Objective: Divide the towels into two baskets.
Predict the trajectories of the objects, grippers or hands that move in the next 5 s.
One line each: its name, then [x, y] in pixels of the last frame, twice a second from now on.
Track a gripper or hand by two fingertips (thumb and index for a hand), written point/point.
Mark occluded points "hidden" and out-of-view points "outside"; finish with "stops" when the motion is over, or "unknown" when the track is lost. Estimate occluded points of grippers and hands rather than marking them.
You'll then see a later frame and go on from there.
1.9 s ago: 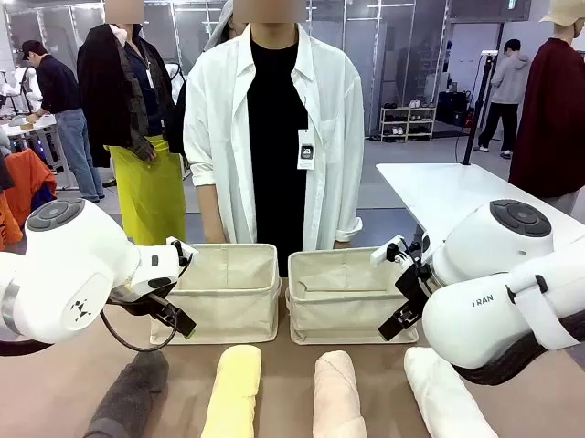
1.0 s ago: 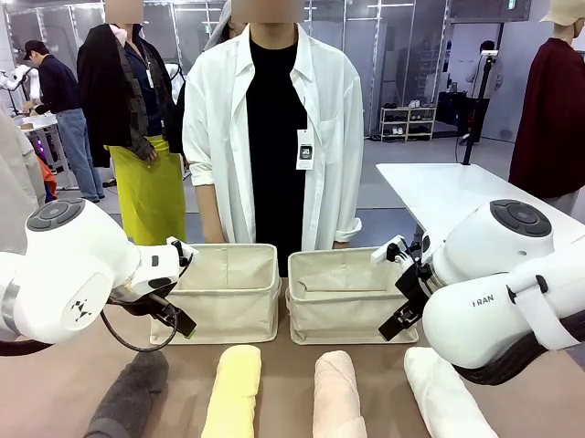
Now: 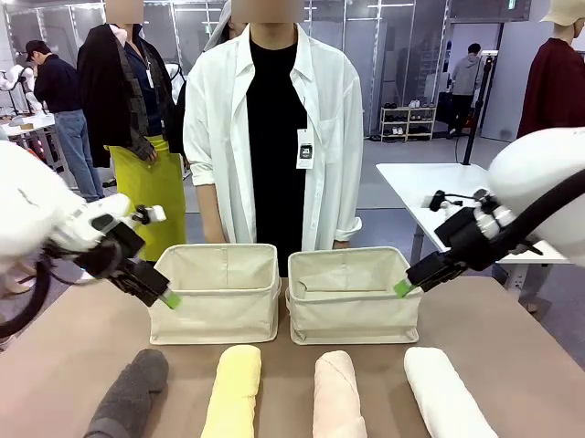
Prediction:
hand on the left: [227, 261]/[221, 273] [227, 261]/[221, 273] [229, 260]/[223, 272] [238, 259]/[232, 272] [254, 258]/[248, 271] [263, 258]/[256, 271] [263, 257]/[257, 270] [260, 258]/[253, 271] [238, 255]/[231, 269] [229, 259]/[223, 272] [226, 260]/[221, 273]
hand on the right: [333, 265]/[337, 277] [332, 265]/[337, 277] [333, 264]/[337, 276] [332, 257]/[337, 271] [339, 241]/[344, 258] [353, 236]/[359, 255] [351, 244]/[362, 264] [345, 242]/[356, 262] [334, 242]/[347, 262] [328, 240]/[342, 260] [325, 240]/[340, 260]
robot's left gripper: [176, 303]/[155, 300] [98, 274]/[97, 296] outside/[2, 306] outside stops
robot's right gripper: [423, 289]/[399, 291] [470, 290]/[466, 267] [583, 315]/[581, 282] outside outside outside outside [544, 303]/[520, 285] [491, 332]/[454, 331] [462, 363]/[420, 364] [460, 374]/[416, 376]

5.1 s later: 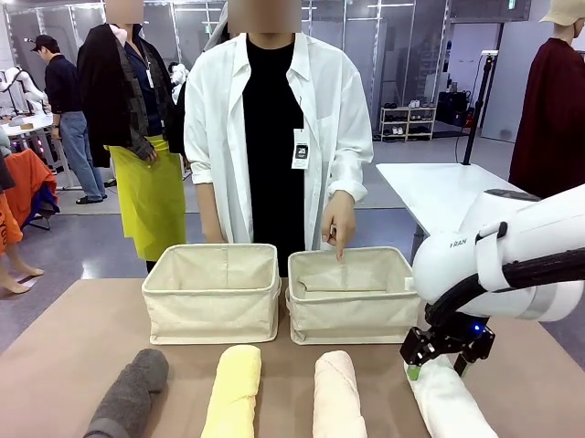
white rolled towel: [448, 402] [458, 403] [459, 402] [478, 379] [456, 327] [447, 328] [424, 292] [383, 258] [362, 259] [348, 268] [343, 277]
robot's right gripper: [460, 377]/[415, 379] [462, 400]/[421, 399] [450, 401]/[431, 401] [451, 365]/[435, 370] [411, 325]/[409, 340] [399, 332]/[404, 351] [391, 313]/[397, 331] [349, 261]/[355, 274] [331, 262]/[335, 273] [326, 264]/[331, 284] [328, 259]/[334, 285]

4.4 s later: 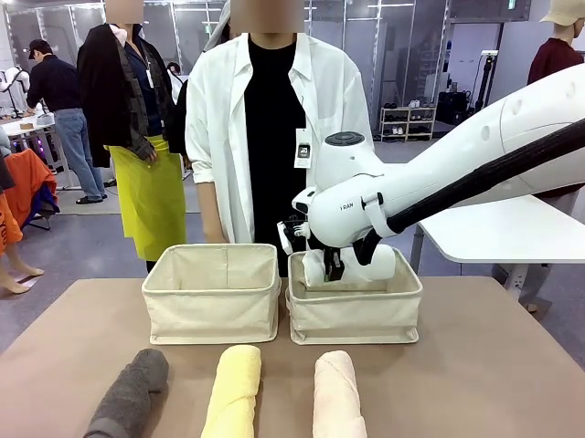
white rolled towel: [349, 266] [344, 276] [339, 285] [336, 290] stops
hand on the left: [227, 259]/[221, 272] [228, 259]/[222, 272] [229, 258]/[223, 271] [229, 259]/[223, 271] [228, 259]/[222, 272] [226, 260]/[221, 273] [227, 260]/[221, 273] [228, 260]/[223, 273] [232, 259]/[227, 272] [241, 255]/[235, 267] [230, 230]/[221, 243]
robot's right gripper: [326, 265]/[330, 282] [328, 261]/[333, 285] [333, 253]/[338, 281] [331, 257]/[336, 284] [330, 254]/[335, 282] [347, 238]/[348, 265] [411, 269]/[403, 279] [512, 305]/[515, 288] outside outside outside

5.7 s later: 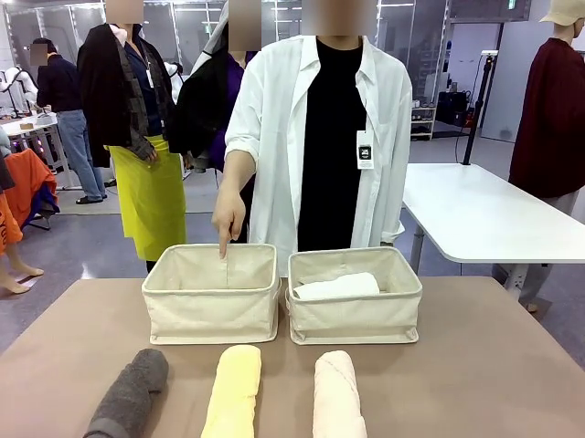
dark gray rolled towel: [127, 401] [127, 401] [127, 401] [127, 401] [127, 401] [127, 401] [127, 401] [129, 402] [129, 401] [128, 400] [117, 393]
hand on the left: [234, 238]/[222, 258] [230, 234]/[218, 255] [223, 231]/[213, 254] [215, 231]/[207, 254] [214, 230]/[206, 254] [214, 230]/[205, 255] [212, 231]/[204, 255] stops
robot's left gripper: outside outside [47, 317]/[29, 333] [97, 318]/[70, 333] [148, 343]/[114, 348] [155, 352]/[117, 356] [156, 379]/[116, 383] [161, 396]/[123, 402] [150, 401]/[127, 405] [141, 402]/[137, 403] [142, 391]/[128, 394]

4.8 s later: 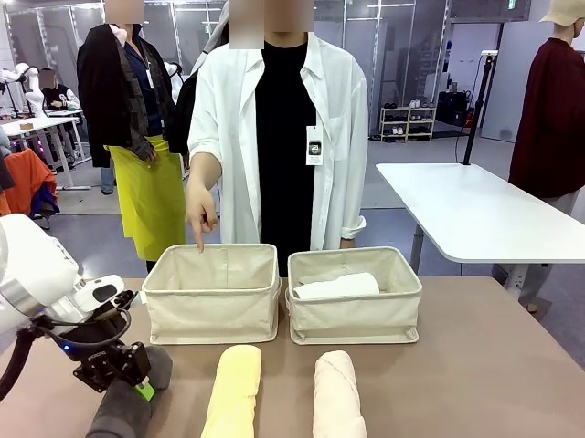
dark gray rolled towel: [129, 399] [99, 385] [101, 348] [104, 311] [109, 311] [143, 267] [179, 250] [208, 247] [217, 257] [221, 271] [224, 296]
hand on the left: [211, 229]/[201, 253] [212, 228]/[201, 252] [214, 228]/[202, 253] [215, 228]/[204, 254] [218, 227]/[206, 252] [218, 228]/[207, 252] [223, 228]/[212, 252] [229, 233]/[220, 255] [237, 252]/[230, 266] [243, 255]/[237, 268] [244, 255]/[238, 269]
robot's left gripper: [149, 396]/[133, 400] [127, 378]/[114, 380] [132, 337]/[127, 332] [125, 313]/[131, 297] [125, 318]/[131, 303] [152, 271]/[158, 256] [200, 242]/[206, 231] [213, 253]/[218, 244] [219, 264]/[223, 250] [220, 270]/[226, 248] [217, 264]/[221, 241]

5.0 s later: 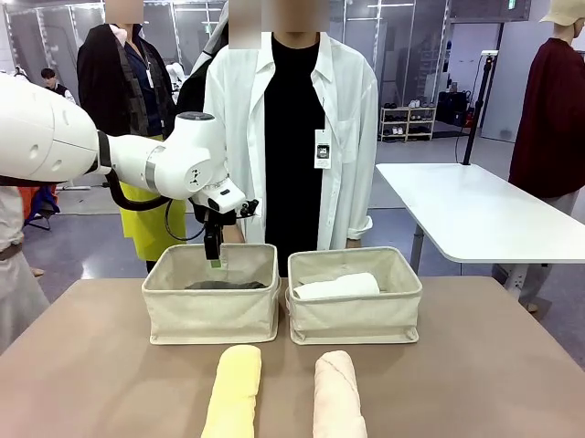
hand on the left: [244, 255]/[238, 269] [242, 255]/[236, 269] [240, 255]/[234, 269] [240, 255]/[234, 269] [241, 255]/[235, 268] [248, 255]/[242, 269] [257, 255]/[251, 269] [253, 245]/[243, 260] [239, 226]/[224, 244] [240, 230]/[223, 250] [240, 234]/[222, 255]
robot's left gripper: [217, 264]/[221, 241] [221, 269]/[226, 246] [221, 268]/[225, 245] [198, 241]/[199, 225] [117, 245]/[120, 243] outside/[5, 296] outside outside outside outside outside

